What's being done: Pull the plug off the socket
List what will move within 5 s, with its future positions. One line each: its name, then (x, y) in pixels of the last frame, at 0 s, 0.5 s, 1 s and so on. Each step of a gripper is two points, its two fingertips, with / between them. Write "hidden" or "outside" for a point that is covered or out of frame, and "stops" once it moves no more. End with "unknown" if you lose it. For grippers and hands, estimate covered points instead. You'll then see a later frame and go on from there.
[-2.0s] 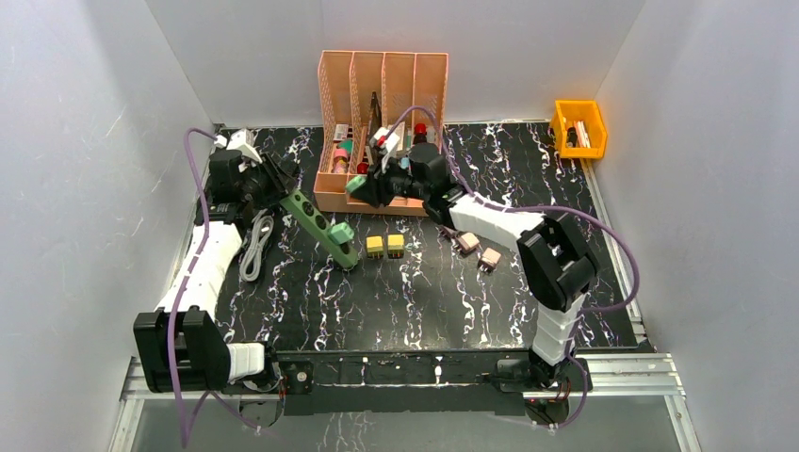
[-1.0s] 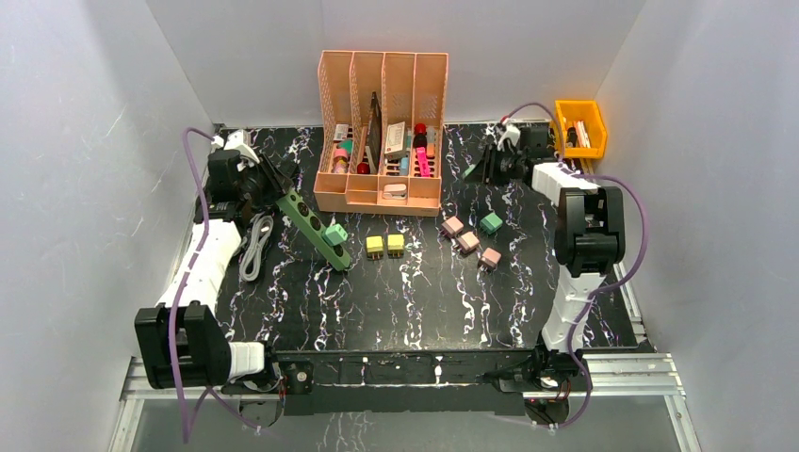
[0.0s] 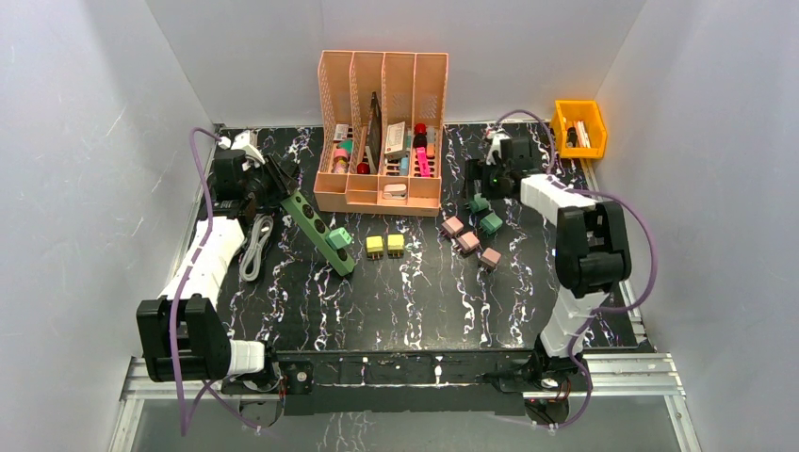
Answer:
green power strip: (317, 232) (317, 232) (317, 232) (315, 233) (312, 233) (316, 235) (323, 232) (321, 234) (313, 241) (329, 262) (338, 273)
green plug: (340, 238) (340, 238) (339, 239) (335, 240) (330, 242) (335, 241) (344, 236) (350, 224) (377, 201) (466, 220) (512, 238)
robot's right gripper: (462, 195)/(490, 193) (376, 199)/(393, 179) (342, 237)/(350, 216) (335, 243)/(339, 231) (329, 245)/(333, 237) (330, 247)/(333, 240) (341, 239)/(345, 232) (347, 227)/(351, 219) (428, 177)/(434, 173) (514, 220)/(522, 222) (506, 237)/(513, 240)

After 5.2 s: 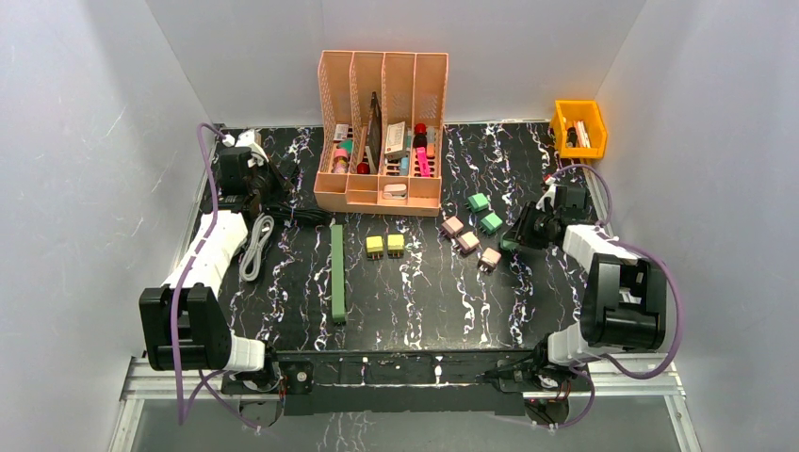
robot's left gripper: (291, 185)/(292, 185) (292, 188)/(293, 187) (292, 188)/(293, 188) (291, 170)/(311, 164) (325, 181)/(360, 183) (333, 202)/(368, 202) stops
robot's right gripper: (506, 237)/(513, 240) (495, 228)/(520, 239) (507, 206)/(536, 216) (496, 151)/(528, 158) (481, 187)/(513, 193) (502, 230)/(527, 237) (498, 240)/(519, 245) (507, 237)/(519, 240) (497, 229)/(524, 234) (514, 230)/(537, 244) (512, 226)/(528, 242)

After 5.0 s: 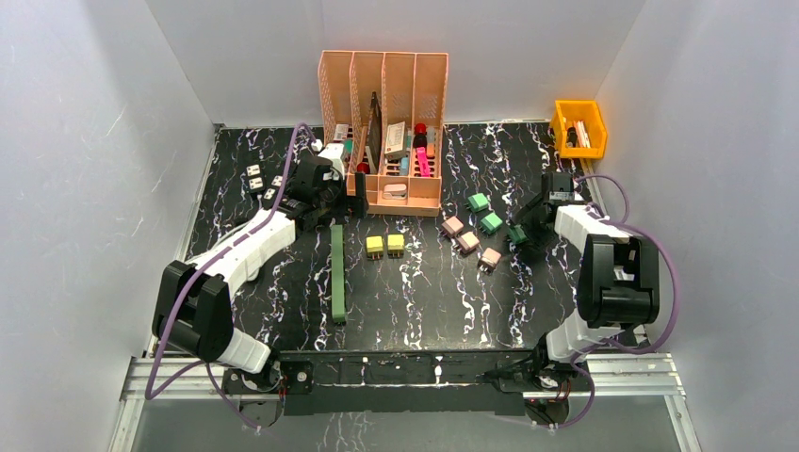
yellow plug: (375, 246) (375, 246) (375, 246) (375, 246) (375, 246) (376, 246) (378, 246) (385, 246) (405, 245) (438, 245) (438, 245)
yellow plug: (396, 245) (396, 245) (396, 245) (396, 245) (396, 245) (396, 245) (396, 245) (401, 244) (423, 246) (462, 253) (462, 253)
robot's left gripper: (334, 203)/(368, 206) (333, 206)/(367, 208) (335, 207)/(368, 210) (351, 220)/(375, 220) (364, 236)/(365, 236) (360, 246)/(361, 246) (368, 245)/(369, 245) (378, 246)/(379, 246) (377, 243)/(390, 240) (337, 205)/(368, 196) (294, 178)/(330, 171)
robot's right gripper: (514, 227)/(528, 243) (516, 226)/(527, 238) (503, 225)/(517, 239) (504, 213)/(527, 234) (513, 206)/(539, 227) (514, 211)/(540, 230) (514, 211)/(541, 230) (511, 212)/(539, 231) (505, 211)/(532, 228) (493, 203)/(518, 219) (486, 189)/(511, 204)

